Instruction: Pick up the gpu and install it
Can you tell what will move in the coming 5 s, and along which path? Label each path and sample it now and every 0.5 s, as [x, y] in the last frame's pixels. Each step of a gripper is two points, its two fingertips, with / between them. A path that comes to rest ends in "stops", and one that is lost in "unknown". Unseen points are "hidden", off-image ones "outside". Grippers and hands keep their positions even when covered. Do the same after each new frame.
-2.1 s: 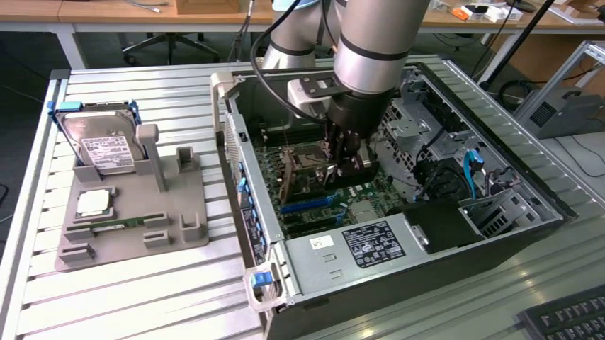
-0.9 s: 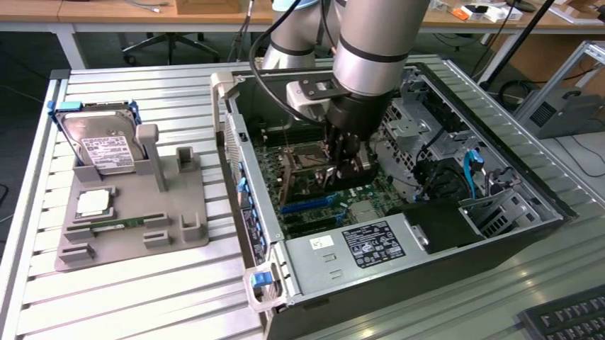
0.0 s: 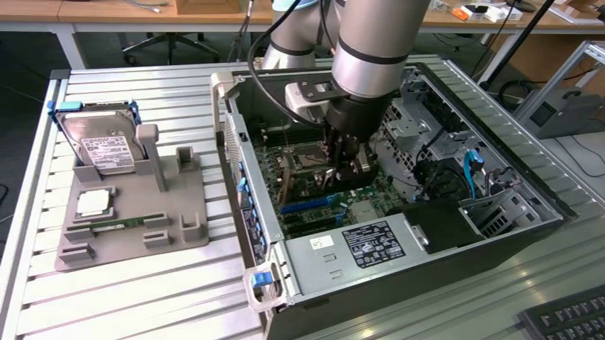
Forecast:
graphics card: [327, 178] [326, 179] [325, 180] [324, 180] [324, 180] [323, 181] [321, 181] [320, 182] [319, 182] stops
gripper: [332, 172]/[336, 180] [332, 172]/[335, 181] [330, 173]/[334, 182] [329, 174]/[333, 182] [328, 174]/[332, 182] [328, 174]/[332, 183] [326, 175]/[330, 183] [325, 176]/[329, 185] [324, 177]/[328, 186] [322, 178]/[325, 186] [318, 178]/[322, 186]

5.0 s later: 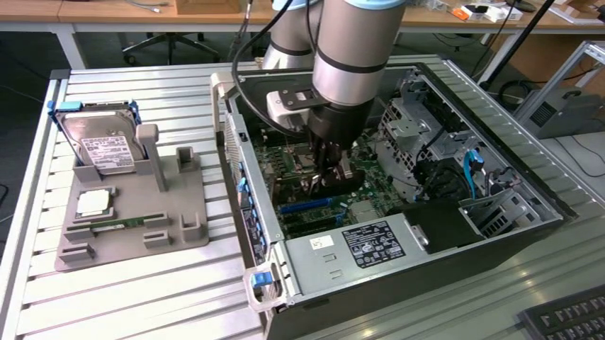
graphics card: [315, 183] [312, 182] [310, 183] [309, 184] [307, 186] [306, 188] stops
gripper: [318, 178]/[322, 186] [315, 177]/[319, 185] [314, 178]/[318, 187] [312, 180]/[315, 188] [310, 181]/[313, 189] [308, 182]/[311, 190] stops

